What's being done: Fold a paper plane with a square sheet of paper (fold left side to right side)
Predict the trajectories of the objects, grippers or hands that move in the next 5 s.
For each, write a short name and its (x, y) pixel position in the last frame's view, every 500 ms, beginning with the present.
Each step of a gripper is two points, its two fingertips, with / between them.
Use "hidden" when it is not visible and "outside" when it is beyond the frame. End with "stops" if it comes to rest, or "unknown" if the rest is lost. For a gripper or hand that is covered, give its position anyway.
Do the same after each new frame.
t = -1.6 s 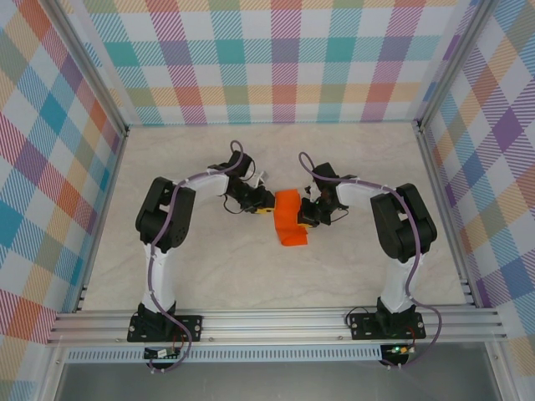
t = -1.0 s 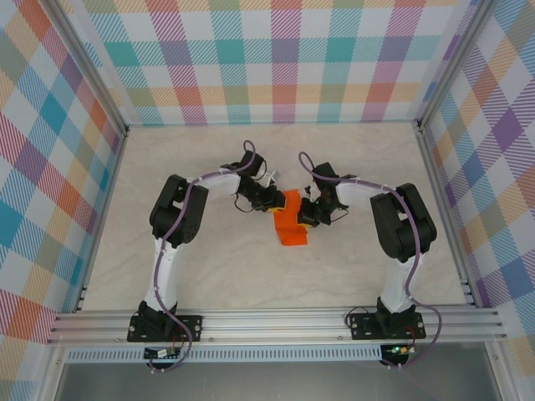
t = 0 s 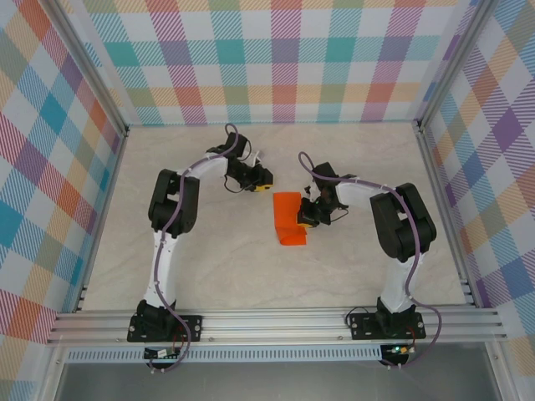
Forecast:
robot's left gripper: (268, 187)/(273, 185) (284, 205)/(288, 204) (285, 215)/(290, 214) (285, 216)/(289, 215) (286, 216)/(291, 215) (286, 215)/(293, 214) (290, 221)/(296, 220) (288, 235)/(293, 235) (287, 238)/(292, 237) (279, 249)/(284, 249) (284, 224)/(288, 223)
robot's right gripper: (299, 225)/(299, 225) (299, 225)/(299, 225) (298, 225)/(299, 225) (297, 197)/(297, 197) (293, 201)/(293, 201) (296, 206)/(296, 206) stops

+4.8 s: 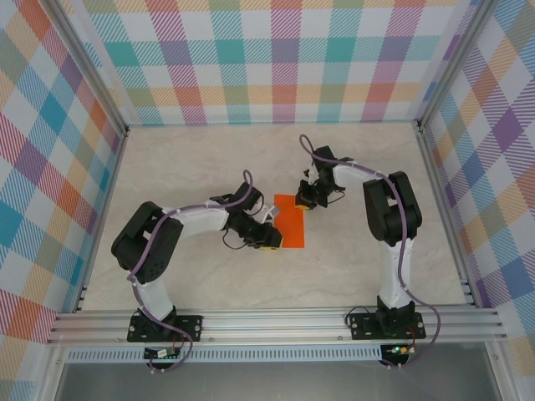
robot's left gripper: (276, 247)/(281, 247) (284, 227)/(288, 226) (278, 241)/(282, 241) (271, 238)/(278, 238) (276, 213)/(280, 211) (273, 208)/(277, 206) (273, 208)/(277, 206) (266, 211)/(279, 211) (281, 237)/(298, 248) (286, 233)/(304, 247) (292, 238)/(296, 242)
robot's right gripper: (297, 207)/(297, 207) (297, 207)/(297, 207) (297, 207)/(297, 207) (294, 198)/(302, 201) (304, 211)/(317, 215) (298, 214)/(311, 220) (291, 212)/(301, 217) (290, 210)/(296, 214) stops

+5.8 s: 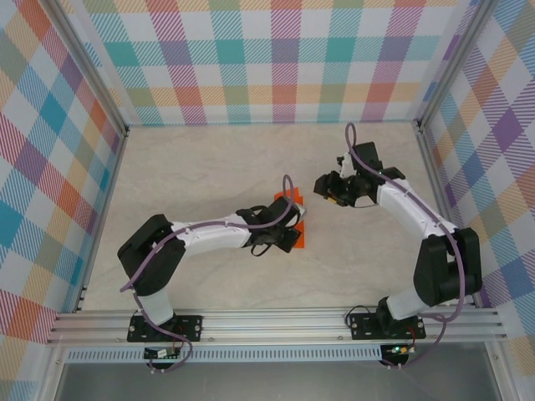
robot's left gripper: (292, 237)/(292, 237) (285, 235)/(285, 235) (280, 232)/(280, 232) (277, 231)/(277, 231) (276, 229)/(277, 230) stops
robot's right gripper: (314, 191)/(323, 197) (298, 233)/(298, 233) (300, 240)/(300, 240) stops

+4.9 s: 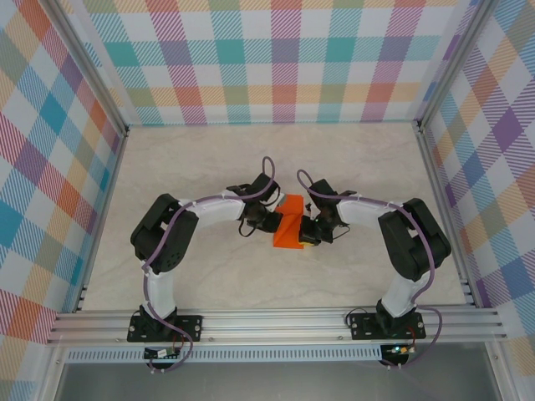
robot's right gripper: (301, 243)/(301, 243) (301, 243)/(301, 243) (301, 243)/(301, 243) (299, 242)/(299, 242) (288, 225)/(288, 225) (282, 223)/(282, 223) (286, 227)/(286, 227) (287, 225)/(287, 225) (297, 239)/(297, 239) stops

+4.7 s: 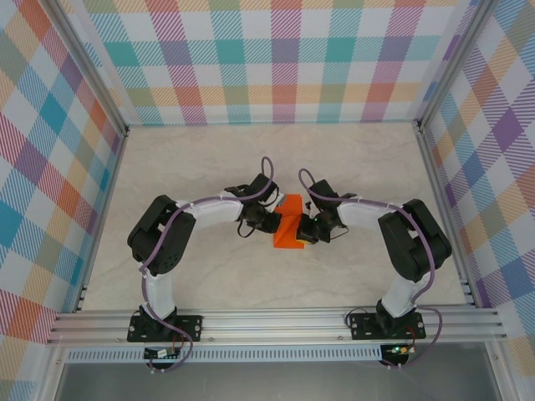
robot's left gripper: (274, 227)/(275, 227) (274, 227)/(275, 227) (275, 228)/(275, 228) (275, 228)/(275, 228) (275, 228)/(275, 229) (275, 228)/(275, 229) (275, 228)/(275, 228) (275, 229)/(276, 229) (272, 219)/(280, 222) (280, 233)/(284, 234) (282, 239)/(286, 240)
robot's right gripper: (299, 240)/(299, 240) (299, 240)/(299, 240) (298, 240)/(299, 240) (289, 225)/(289, 225) (283, 224)/(283, 224) (285, 227)/(285, 227) stops

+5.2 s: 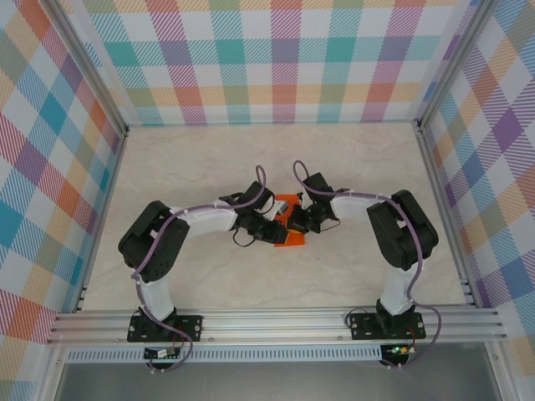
robot's left gripper: (282, 240)/(286, 241) (279, 245)/(282, 246) (278, 246)/(280, 247) (274, 250)/(275, 250) stops
robot's right gripper: (288, 230)/(288, 230) (288, 230)/(288, 230) (288, 230)/(288, 230) (287, 232)/(287, 232) (287, 232)/(287, 232) (287, 231)/(287, 232) (287, 231)/(287, 231) (279, 236)/(279, 236) (280, 238)/(280, 238) (283, 236)/(283, 236) (289, 232)/(289, 232)

